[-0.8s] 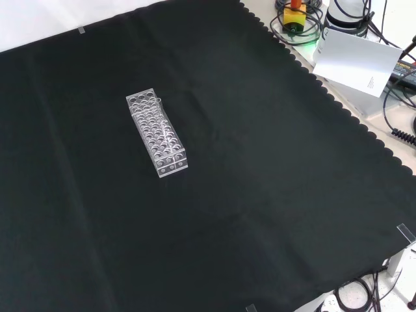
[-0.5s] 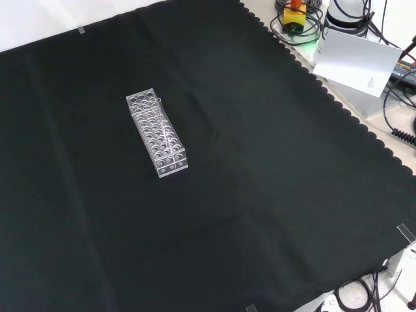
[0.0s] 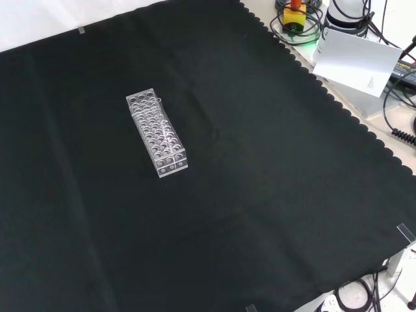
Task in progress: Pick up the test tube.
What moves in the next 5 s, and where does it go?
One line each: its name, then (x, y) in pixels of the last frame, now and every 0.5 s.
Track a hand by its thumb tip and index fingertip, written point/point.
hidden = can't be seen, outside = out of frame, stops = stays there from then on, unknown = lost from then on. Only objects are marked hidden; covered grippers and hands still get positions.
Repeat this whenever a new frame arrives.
white five-fingered robot hand: outside outside (216, 2)/(148, 0) (206, 18)/(138, 10) (194, 45)/(129, 39) (188, 66)/(127, 63) (187, 83)/(129, 82) (182, 87)/(127, 88) (180, 93)/(133, 96) (183, 100)/(146, 104) (183, 104)/(153, 107)

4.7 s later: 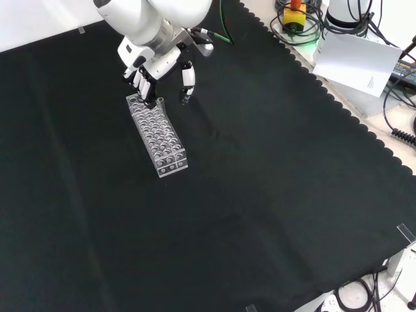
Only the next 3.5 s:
clear glass test tube: (163, 122) (164, 121) (165, 121) (166, 121) (163, 120) (160, 113) (151, 93) (137, 67)
white five-fingered robot hand: (184, 103)/(151, 107) (182, 104)/(154, 107) (180, 105)/(158, 108) (176, 108)/(159, 109) (169, 108)/(156, 106) (165, 102)/(151, 98) (159, 83)/(145, 77) (151, 56)/(137, 49)

